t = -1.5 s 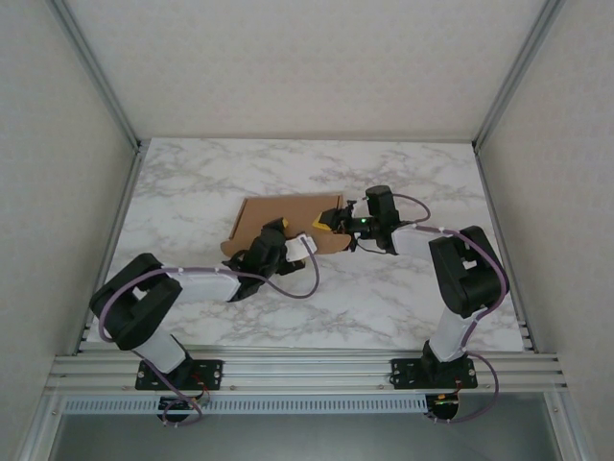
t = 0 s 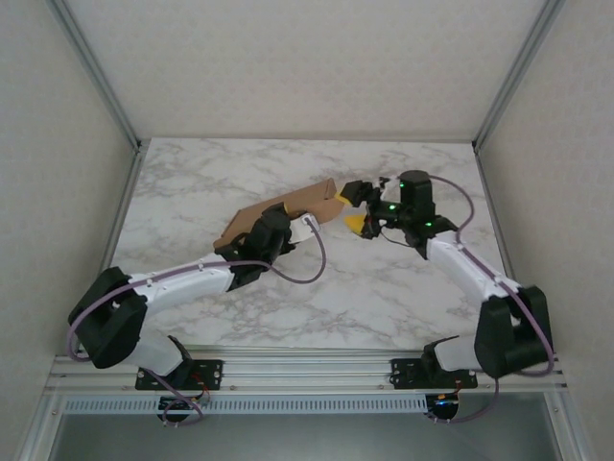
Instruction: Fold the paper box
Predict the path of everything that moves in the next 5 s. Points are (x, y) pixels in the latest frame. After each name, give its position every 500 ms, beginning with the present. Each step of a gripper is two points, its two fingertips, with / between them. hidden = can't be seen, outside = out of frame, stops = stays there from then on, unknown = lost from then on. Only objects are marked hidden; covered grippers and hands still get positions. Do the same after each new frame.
brown cardboard box: (280, 216) (290, 226) (301, 237) (308, 244) (306, 242) stops
robot's left gripper: (285, 208)/(293, 223) (294, 212)/(297, 230) (308, 242)/(307, 261) (314, 232)/(313, 263) (318, 213)/(320, 251) (311, 199)/(318, 239) (242, 162)/(275, 185) (199, 168)/(232, 167) (206, 185)/(232, 174) (218, 191)/(239, 179) (232, 194)/(252, 184)
robot's right gripper: (336, 196)/(344, 219) (370, 183)/(385, 201) (321, 198)/(327, 201) (299, 219)/(308, 225) (297, 214)/(311, 223) (297, 212)/(312, 220) (313, 183)/(332, 188) (349, 212)/(372, 204) (361, 234)/(380, 219) (361, 237)/(371, 229) (362, 227)/(366, 225)

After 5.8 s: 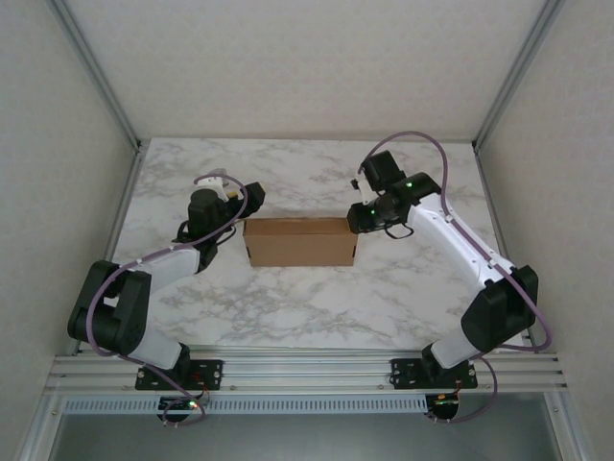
robot's left gripper: (237, 193)/(258, 186) (236, 194)/(258, 187) (236, 195)/(259, 188) (236, 195)/(259, 188) (236, 195)/(259, 188) (236, 195)/(259, 188) (210, 176)/(239, 174) (215, 177)/(243, 195) (221, 194)/(242, 218) (224, 214)/(241, 235) (233, 217)/(240, 225)
robot's right gripper: (355, 225)/(367, 223) (360, 224)/(368, 218) (359, 224)/(366, 219) (364, 224)/(364, 224) (362, 216)/(362, 216) (361, 220)/(361, 220) (361, 220)/(361, 220) stops

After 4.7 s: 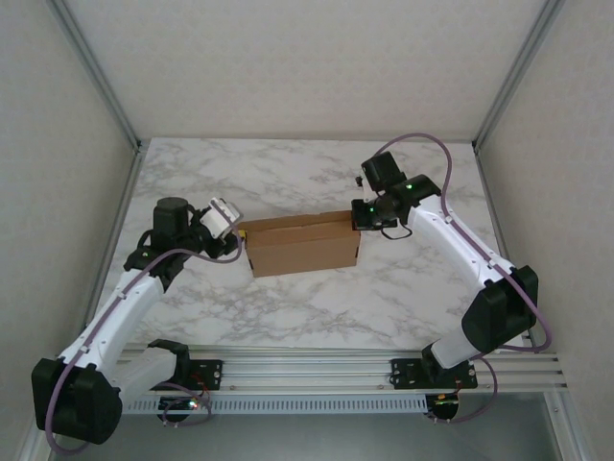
robot's left gripper: (228, 216)/(241, 231) (235, 220)/(241, 227) (239, 222)/(240, 223) (241, 215)/(241, 215) (238, 211)/(238, 211) (236, 212)/(236, 212) (234, 214)/(234, 214) (235, 217)/(235, 217) stops

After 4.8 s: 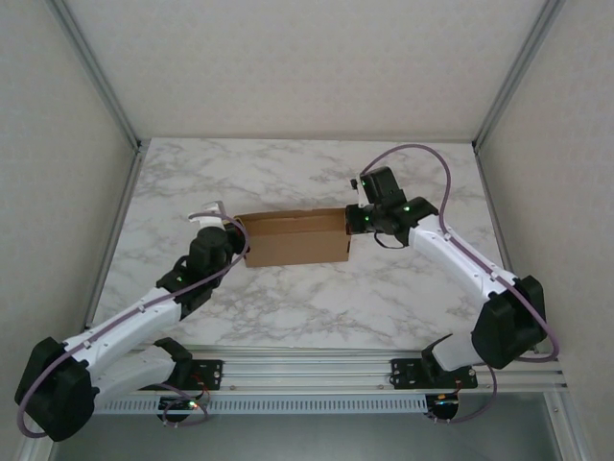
robot's left gripper: (235, 221)/(236, 220) (234, 222)/(234, 222) (231, 221)/(231, 221) (237, 220)/(238, 220) (238, 221)/(238, 221) (239, 223)/(239, 223) (237, 230)/(251, 230) (246, 237)/(262, 239) (240, 207)/(253, 204) (243, 228)/(254, 220) (237, 242)/(247, 231)
robot's right gripper: (350, 219)/(350, 219) (347, 220)/(351, 220) (337, 214)/(359, 211) (351, 182)/(367, 187) (345, 194)/(357, 199) (344, 200)/(351, 204) (345, 201)/(351, 204) (346, 203)/(353, 206) (347, 204)/(355, 207) stops

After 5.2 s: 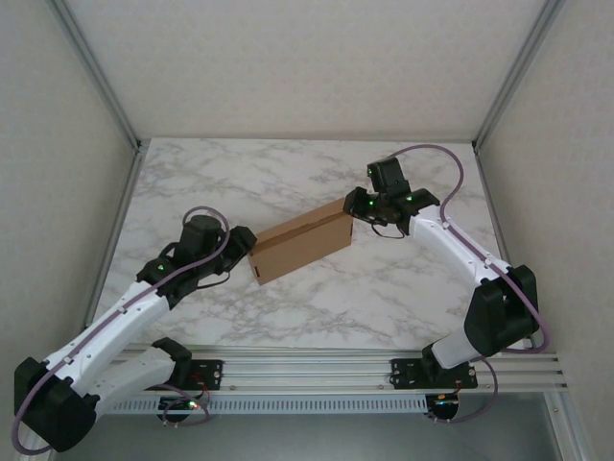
robot's left gripper: (241, 248)/(252, 237) (246, 252)/(253, 244) (246, 251)/(251, 246) (245, 250)/(249, 246) (245, 249)/(249, 245) (244, 246)/(247, 243) (242, 239)/(244, 238) (242, 239)/(244, 238) (243, 239)/(245, 238) (252, 258)/(254, 257) (240, 290)/(255, 285)
robot's right gripper: (348, 206)/(357, 210) (349, 211)/(357, 214) (352, 210)/(363, 214) (349, 204)/(357, 208) (349, 210)/(355, 213) (349, 210)/(355, 213) (355, 218)/(364, 224) (357, 220)/(364, 224) (358, 226)/(365, 229) (367, 234)/(381, 239) (366, 242)/(381, 247)

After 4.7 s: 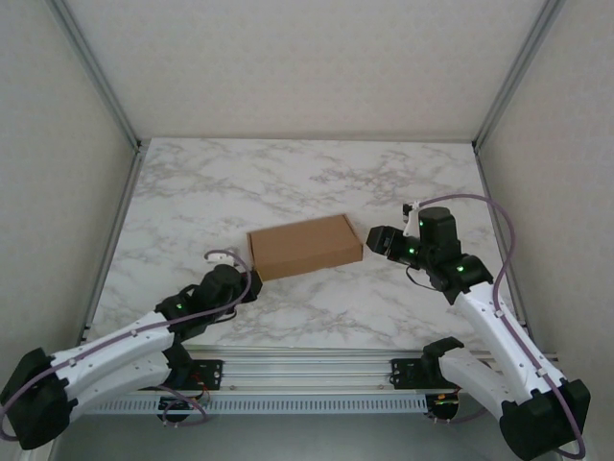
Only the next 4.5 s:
brown cardboard box: (305, 247) (299, 247) (296, 247) (301, 235) (310, 219) stops
robot's left gripper: (252, 277)/(257, 275) (242, 271)/(260, 265) (234, 258)/(248, 250) (248, 239)/(257, 233) (260, 215)/(269, 210) (246, 217)/(269, 205) (200, 166)/(234, 158) (151, 218)/(183, 205) (158, 235)/(190, 224) (163, 224)/(196, 215)
robot's right gripper: (369, 236)/(382, 241) (359, 245)/(376, 251) (345, 235)/(360, 241) (346, 229)/(355, 233) (353, 220)/(361, 223) (350, 215)/(368, 222) (346, 177)/(380, 172) (387, 213)/(422, 211) (407, 228)/(440, 232) (403, 222)/(434, 225)

